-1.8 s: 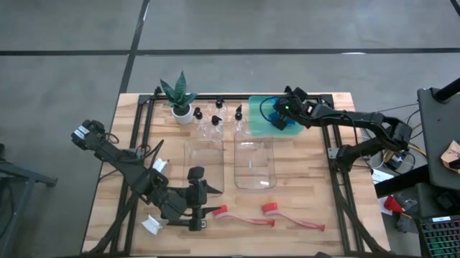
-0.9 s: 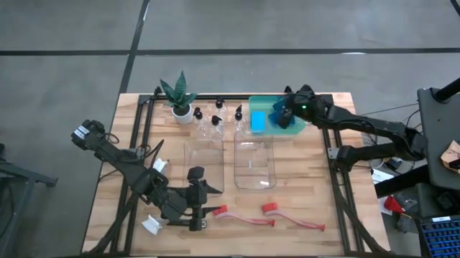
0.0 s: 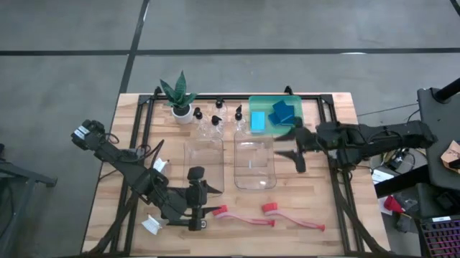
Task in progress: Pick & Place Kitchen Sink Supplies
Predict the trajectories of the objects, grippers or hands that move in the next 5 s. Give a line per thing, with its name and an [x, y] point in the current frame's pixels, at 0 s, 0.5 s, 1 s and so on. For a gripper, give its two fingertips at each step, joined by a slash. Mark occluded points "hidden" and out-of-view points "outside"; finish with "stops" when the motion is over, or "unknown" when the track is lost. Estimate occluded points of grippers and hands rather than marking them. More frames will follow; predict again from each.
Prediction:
red dish brush: [291, 217] [291, 217] [291, 217] [291, 217] [291, 217] [291, 218] [290, 218] [285, 213] [265, 167] [256, 154] [253, 152]
robot's right gripper: [274, 152]/[273, 141] [282, 182]/[281, 170] [290, 205]/[290, 194] [287, 218]/[287, 207] [285, 219]/[286, 208] [287, 220]/[288, 210] [287, 214]/[287, 212] [280, 213]/[280, 212] [261, 170]/[262, 168] [251, 148]/[252, 147] [247, 152]/[249, 152]

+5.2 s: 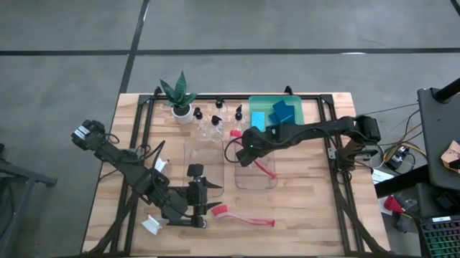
red dish brush: [252, 154] [254, 157] [256, 159] [257, 161] [257, 159] [260, 155] [261, 157] [259, 163] stops
clear plastic bin: [256, 161] [257, 160] [259, 160] [259, 160] [260, 159] [264, 154] [264, 155] [264, 161] stops
robot's right gripper: [247, 153]/[249, 153] [249, 155]/[251, 154] [253, 160]/[254, 159] [249, 157]/[253, 154] [251, 152]/[257, 147] [255, 149]/[255, 149] [256, 153]/[256, 153] [254, 159]/[255, 158] [249, 160]/[251, 157] [245, 209]/[245, 198] [238, 221]/[239, 211]

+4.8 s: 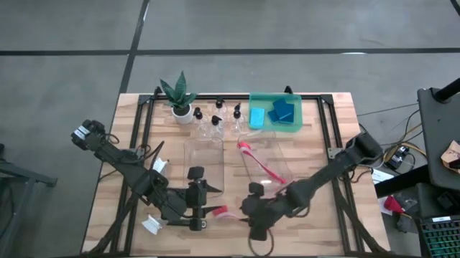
red dish brush: [241, 217] [241, 217] [241, 217] [246, 205] [250, 192] [258, 174] [266, 154] stops
robot's left gripper: [221, 192]/[221, 205] [221, 194]/[220, 208] [220, 194]/[220, 208] [220, 194]/[220, 208] [220, 194]/[220, 208] [221, 195]/[220, 209] [220, 196]/[220, 210] [220, 196]/[220, 210] [220, 196]/[219, 210] [217, 198]/[216, 211] [199, 200]/[199, 213]
robot's right gripper: [240, 219]/[240, 209] [239, 222]/[239, 213] [240, 221]/[241, 214] [239, 220]/[239, 218] [243, 207]/[243, 206] [258, 155]/[259, 154] [265, 149]/[267, 148] [264, 150]/[266, 149] [261, 157]/[264, 154] [250, 158]/[258, 151] [245, 166]/[252, 156]

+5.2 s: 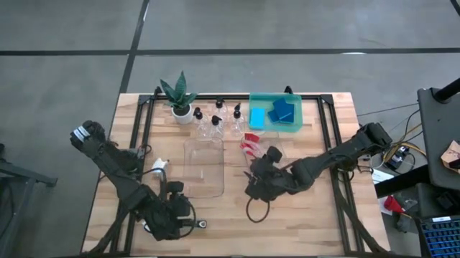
black brush with white bristles: [172, 224] [172, 224] [172, 224] [173, 223] [178, 231] [188, 235] [192, 229] [196, 223] [197, 221] [208, 213] [220, 199]
clear plastic bin: [203, 168] [203, 168] [203, 168] [203, 168] [203, 168] [203, 168] [203, 168] [203, 168] [203, 168] [203, 168] [210, 161]
robot's left gripper: [192, 206]/[191, 218] [179, 216]/[178, 228] [176, 219]/[175, 230] [176, 218]/[175, 225] [180, 234]/[179, 239] [194, 235]/[193, 241] [203, 221]/[202, 226] [203, 220]/[202, 225] [204, 218]/[203, 224] [206, 211]/[204, 222] [201, 203]/[197, 217]
robot's right gripper: [245, 171]/[251, 161] [244, 178]/[249, 167] [243, 178]/[248, 167] [242, 178]/[248, 168] [242, 188]/[245, 176] [235, 214]/[234, 200] [224, 226]/[222, 211] [217, 229]/[216, 212] [218, 223]/[217, 217] [223, 220]/[223, 213] [237, 195]/[239, 189]

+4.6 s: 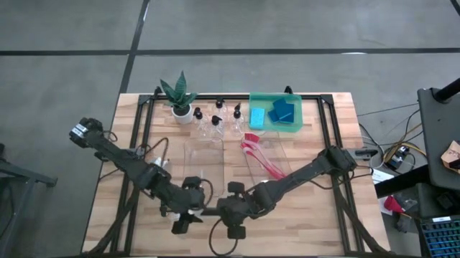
black brush with white bristles: [211, 211] [222, 196] [234, 180] [255, 163] [277, 149] [280, 149] [278, 152] [277, 155] [279, 158] stops
clear plastic bin: [203, 168] [211, 159] [220, 150] [223, 146] [223, 147] [221, 148] [220, 158] [219, 169] stops
clear pump bottle: [201, 124] [200, 119] [199, 113] stops
clear pump bottle: [220, 113] [220, 105] [220, 98] stops
clear pump bottle: [216, 129] [220, 122] [224, 115] stops
clear pump bottle: [237, 121] [238, 115] [240, 109] stops
robot's left gripper: [205, 209]/[203, 221] [200, 203]/[197, 217] [204, 192]/[202, 206] [212, 164]/[213, 175] [216, 160]/[218, 170] [216, 172]/[216, 182] [217, 188]/[216, 198] [218, 199]/[217, 209] [213, 198]/[211, 209] [177, 185]/[182, 193] [162, 186]/[170, 191]
robot's right gripper: [225, 217]/[225, 211] [237, 197]/[238, 191] [246, 195]/[248, 189] [267, 177]/[272, 173] [285, 159]/[290, 157] [284, 162]/[290, 159] [281, 166]/[286, 163] [280, 170]/[286, 167] [271, 169]/[281, 160] [266, 169]/[275, 158] [266, 168]/[275, 156]

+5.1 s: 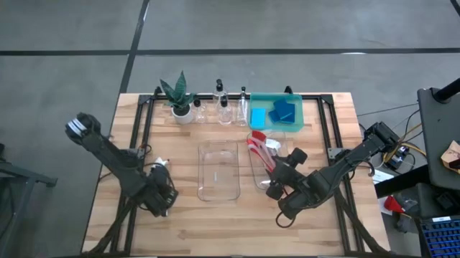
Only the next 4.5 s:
black brush with white bristles: [162, 186] [162, 185] [165, 182] [174, 175] [183, 166] [195, 174] [201, 182] [206, 182] [212, 181] [218, 181]
robot's left gripper: [160, 184]/[168, 189] [161, 184]/[169, 188] [166, 185]/[169, 186] [174, 180]/[176, 182] [184, 167]/[185, 171] [196, 172]/[197, 177] [203, 179]/[204, 184] [212, 177]/[213, 182] [219, 176]/[220, 182] [219, 178]/[220, 186]
robot's right gripper: [266, 168]/[274, 156] [266, 167]/[274, 156] [266, 167]/[274, 156] [265, 166]/[273, 156] [255, 174]/[262, 163] [239, 192]/[242, 179] [224, 190]/[224, 170] [221, 186]/[220, 166] [216, 189]/[214, 171] [215, 184]/[215, 175]

